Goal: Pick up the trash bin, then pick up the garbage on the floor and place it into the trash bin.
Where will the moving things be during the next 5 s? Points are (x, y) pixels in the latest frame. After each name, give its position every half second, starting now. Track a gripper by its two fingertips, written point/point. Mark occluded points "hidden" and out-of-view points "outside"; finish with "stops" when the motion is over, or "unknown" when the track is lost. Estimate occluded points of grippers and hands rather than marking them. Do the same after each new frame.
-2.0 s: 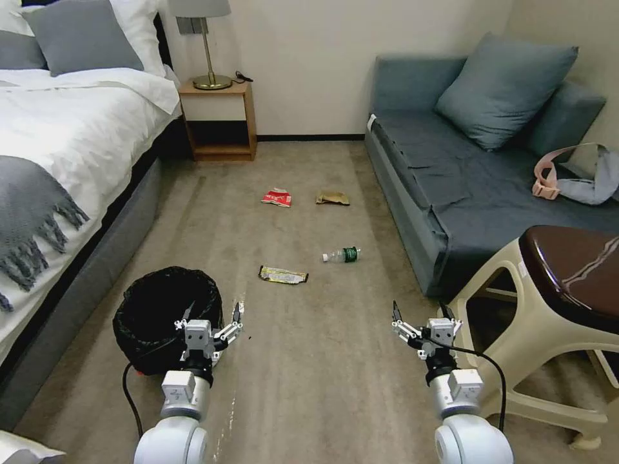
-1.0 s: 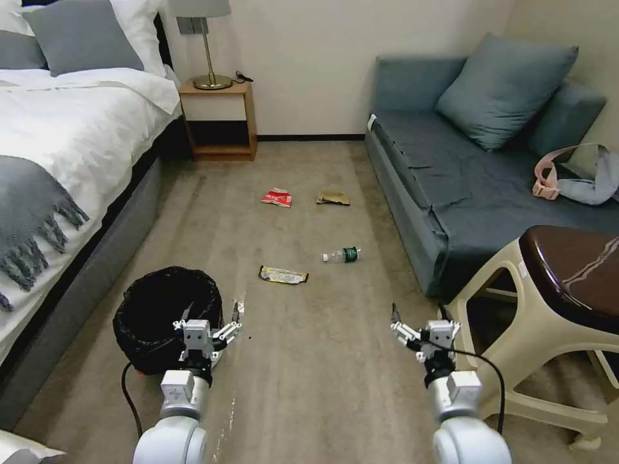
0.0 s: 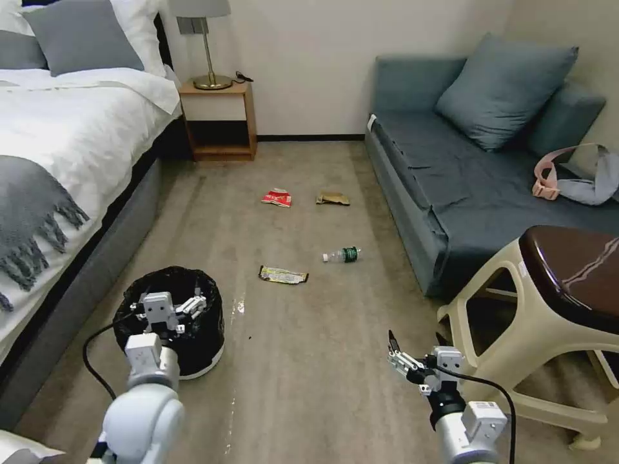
trash bin with black liner: (169, 322) (169, 322) (169, 322) (169, 321) (169, 320) (169, 315) (169, 301) (168, 297) (165, 300) stops
yellow and silver wrapper: (283, 276) (283, 276) (283, 276) (283, 276) (283, 276) (283, 276) (283, 276) (283, 279) (283, 285) (282, 291) (282, 305)
clear plastic bottle with green label: (342, 255) (342, 255) (342, 255) (342, 255) (342, 255) (342, 255) (342, 255) (343, 258) (344, 264) (345, 269) (347, 282)
red and white wrapper: (278, 198) (278, 198) (278, 198) (278, 198) (278, 198) (278, 198) (278, 198) (277, 200) (277, 203) (277, 206) (277, 215)
brown wrapper: (333, 198) (333, 198) (333, 198) (333, 198) (333, 198) (333, 198) (333, 198) (333, 200) (334, 204) (334, 207) (335, 216)
robot's left gripper: (149, 291)/(197, 286) (108, 283)/(154, 273) (92, 315)/(136, 304) (115, 323)/(142, 315) (126, 319)/(136, 316) (121, 313)/(125, 312) (113, 291)/(115, 291) (118, 279)/(120, 278) (113, 286)/(115, 286) (111, 285)/(113, 285) (110, 281)/(112, 280)
robot's right gripper: (438, 337)/(391, 335) (440, 340)/(393, 337) (426, 341)/(382, 338) (416, 344)/(372, 342) (414, 347)/(370, 345) (413, 352)/(370, 349) (421, 348)/(377, 344) (435, 343)/(391, 338) (433, 345)/(389, 340) (431, 346)/(388, 342) (426, 345)/(383, 341)

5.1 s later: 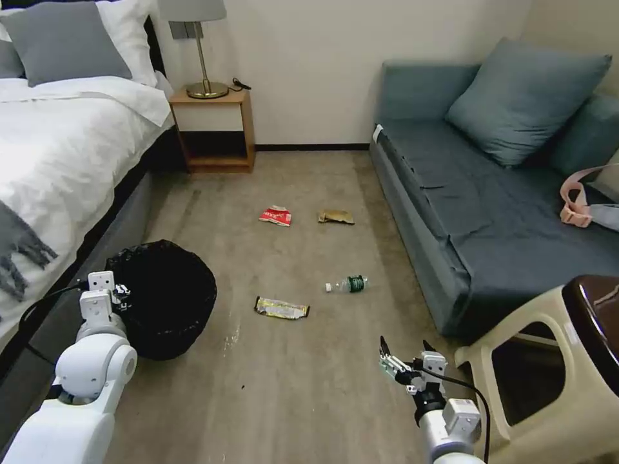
trash bin with black liner: (161, 299) (161, 298) (161, 297) (161, 298) (156, 304) (150, 306) (146, 308) (148, 309) stops
yellow and silver wrapper: (281, 308) (279, 334) (276, 364) (273, 402) stops
clear plastic bottle with green label: (347, 285) (349, 306) (352, 333) (355, 365) stops
red and white wrapper: (277, 217) (274, 229) (271, 245) (268, 262) stops
brown wrapper: (336, 218) (337, 230) (338, 246) (339, 263) stops
robot's left gripper: (110, 281)/(112, 280) (110, 279)/(112, 279) (110, 280)/(112, 279) (110, 282)/(112, 281) (104, 290)/(106, 289) (97, 292)/(99, 292) (101, 287)/(103, 287) (102, 293)/(105, 293) stops
robot's right gripper: (424, 345)/(382, 340) (422, 344)/(381, 340) (420, 344)/(379, 340) (408, 345)/(367, 344) (356, 333)/(323, 348) (312, 315)/(286, 337) (261, 361)/(244, 397) (272, 388)/(261, 427) (285, 387)/(274, 424) (285, 390)/(277, 418) (280, 400)/(278, 407)

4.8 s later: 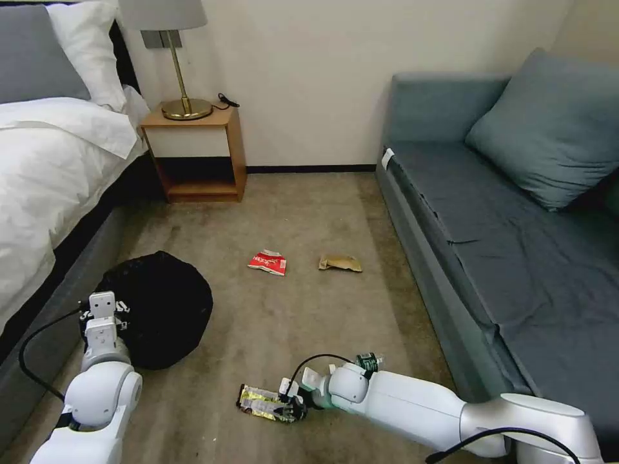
trash bin with black liner: (153, 309) (151, 309) (148, 309) (145, 312) (146, 317) (172, 311) (190, 305) (191, 305) (186, 309) (181, 313) (184, 313)
yellow and silver wrapper: (272, 404) (271, 403) (273, 399) (276, 379) (277, 337) (237, 272) (206, 274) (190, 316) (186, 329) stops
robot's left gripper: (106, 294)/(108, 294) (104, 295)/(106, 294) (100, 295)/(102, 294) (94, 298)/(96, 298) (96, 302)/(98, 302) (127, 294)/(129, 294) (152, 288)/(154, 288) (152, 287)/(154, 287) (143, 290)/(145, 290) (137, 301)/(139, 301) (140, 299)/(142, 299)
robot's right gripper: (282, 396)/(277, 411) (279, 403)/(279, 403) (282, 400)/(282, 400) (287, 385)/(287, 385) (287, 349)/(287, 349) (254, 276)/(253, 276) (213, 278)/(212, 278) (218, 298)/(213, 302) (254, 300)/(237, 321) (329, 348)/(316, 379) (358, 355)/(347, 384)

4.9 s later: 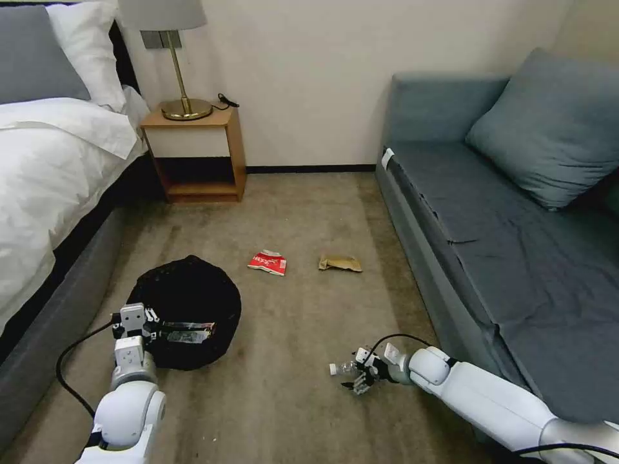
trash bin with black liner: (184, 313) (183, 313) (187, 311) (185, 312) (191, 309) (199, 304) (190, 304) (176, 304) (161, 304) (142, 305) (151, 309)
yellow and silver wrapper: (187, 333) (187, 333) (190, 331) (188, 331) (193, 328) (200, 323) (192, 323) (178, 322) (163, 320) (146, 321) (155, 326)
clear plastic bottle with green label: (356, 366) (358, 363) (355, 361) (332, 332) (272, 301) (203, 279) (202, 301) (193, 311) (184, 321) (168, 323) (176, 328)
red and white wrapper: (268, 263) (268, 263) (268, 263) (268, 263) (268, 263) (268, 263) (268, 263) (268, 263) (268, 263) (269, 264) (266, 280)
brown wrapper: (340, 263) (340, 263) (340, 263) (340, 263) (340, 263) (340, 263) (340, 263) (340, 263) (340, 263) (340, 265) (341, 281)
robot's left gripper: (139, 300)/(141, 300) (140, 300)/(142, 299) (144, 297)/(146, 297) (140, 298)/(142, 298) (151, 292)/(153, 292) (158, 290)/(159, 289) (151, 290)/(153, 290) (133, 288)/(135, 287) (111, 293)/(113, 292) (91, 294)/(94, 294) (102, 301)/(104, 300)
robot's right gripper: (352, 354)/(341, 384) (363, 354)/(353, 381) (356, 354)/(351, 367) (348, 346)/(345, 353) (249, 284)/(245, 291) (208, 284)/(203, 291) (220, 283)/(204, 307) (264, 265)/(240, 289) (332, 266)/(305, 278) (335, 274)/(307, 283) (338, 278)/(309, 288)

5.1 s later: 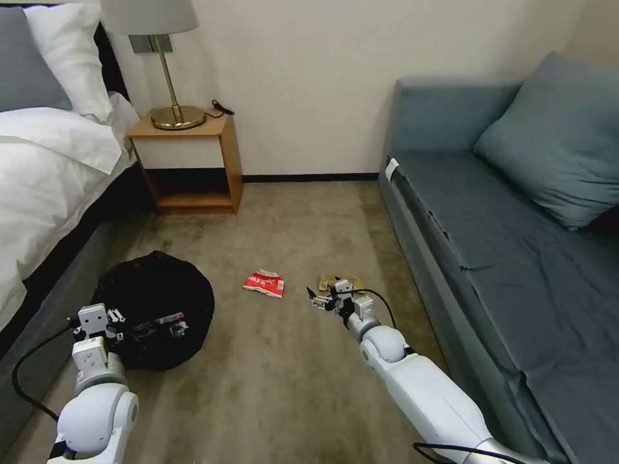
trash bin with black liner: (153, 310) (156, 315) (160, 317) (151, 321) (143, 325) (142, 327) (140, 334) (141, 333) (141, 332) stops
yellow and silver wrapper: (157, 327) (160, 330) (163, 334) (156, 337) (148, 340) (147, 341) (145, 348) (145, 347) (145, 345) stops
clear plastic bottle with green label: (178, 329) (181, 331) (185, 334) (177, 337) (170, 340) (169, 341) (167, 348) (167, 347) stops
red and white wrapper: (265, 283) (263, 302) (260, 323) (257, 349) (254, 375) (254, 375) (254, 375) (254, 375) (252, 352) (248, 313) (238, 270)
brown wrapper: (341, 284) (344, 303) (347, 324) (351, 349) (354, 375) stops
robot's left gripper: (104, 302)/(106, 301) (108, 305)/(110, 304) (114, 307)/(116, 306) (115, 312)/(117, 312) (97, 315)/(99, 314) (94, 316)/(96, 316) (92, 324)/(94, 324) (92, 323)/(94, 323) (93, 323)/(95, 322) (90, 321)/(92, 321) (97, 320)/(100, 319)
robot's right gripper: (337, 279)/(308, 290) (325, 283)/(298, 297) (319, 283)/(292, 298) (311, 287)/(285, 305) (291, 289)/(268, 312) (260, 335)/(249, 369) (270, 352)/(265, 385) (262, 361)/(260, 378) (263, 368)/(263, 368) (259, 344)/(259, 344) (248, 266)/(247, 266)

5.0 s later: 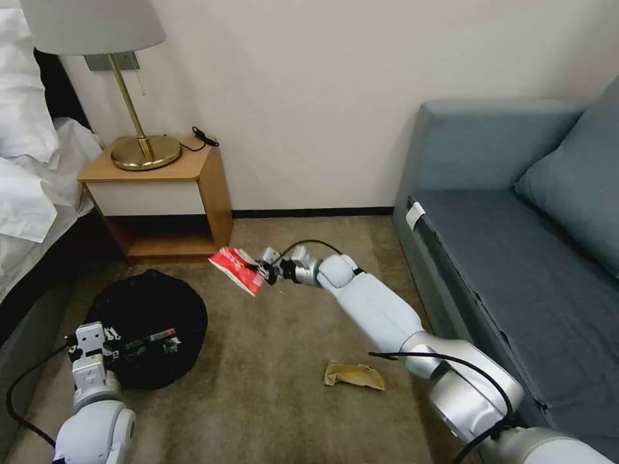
trash bin with black liner: (145, 330) (151, 326) (154, 325) (151, 325) (149, 325) (146, 326) (147, 328) (148, 331) (149, 333) (158, 331) (169, 330)
yellow and silver wrapper: (149, 343) (155, 338) hidden hidden hidden (154, 334) (154, 336) (155, 338) (156, 340) (165, 338) (176, 334)
clear plastic bottle with green label: (171, 344) (177, 338) hidden hidden hidden (172, 336) (173, 339) (174, 341) (174, 343) (184, 341) (194, 338)
red and white wrapper: (238, 270) (177, 283) (167, 324) (162, 327) (156, 330) (150, 333) (151, 335) (151, 337) (152, 339) (161, 337) (172, 334)
brown wrapper: (354, 375) (354, 375) (354, 375) (354, 375) (354, 375) (354, 375) (351, 371) (348, 367) (344, 362) (298, 308) (226, 277)
robot's left gripper: (97, 320)/(100, 319) (106, 313)/(108, 313) (108, 314)/(110, 314) (107, 316)/(109, 315) (103, 316)/(105, 316) (102, 314)/(104, 314) (105, 318)/(107, 318) (106, 320)/(108, 319) (105, 320)/(107, 320) (112, 318)/(114, 318) (130, 316)/(132, 316)
robot's right gripper: (248, 266)/(247, 266) (189, 286)/(189, 287) (181, 316)/(179, 322) (207, 300)/(197, 324) (290, 296)/(284, 330) (347, 340)/(345, 374) (359, 350)/(356, 381) (355, 365)/(355, 380) (346, 360)/(346, 360) (313, 309)/(313, 309) (228, 276)/(228, 276)

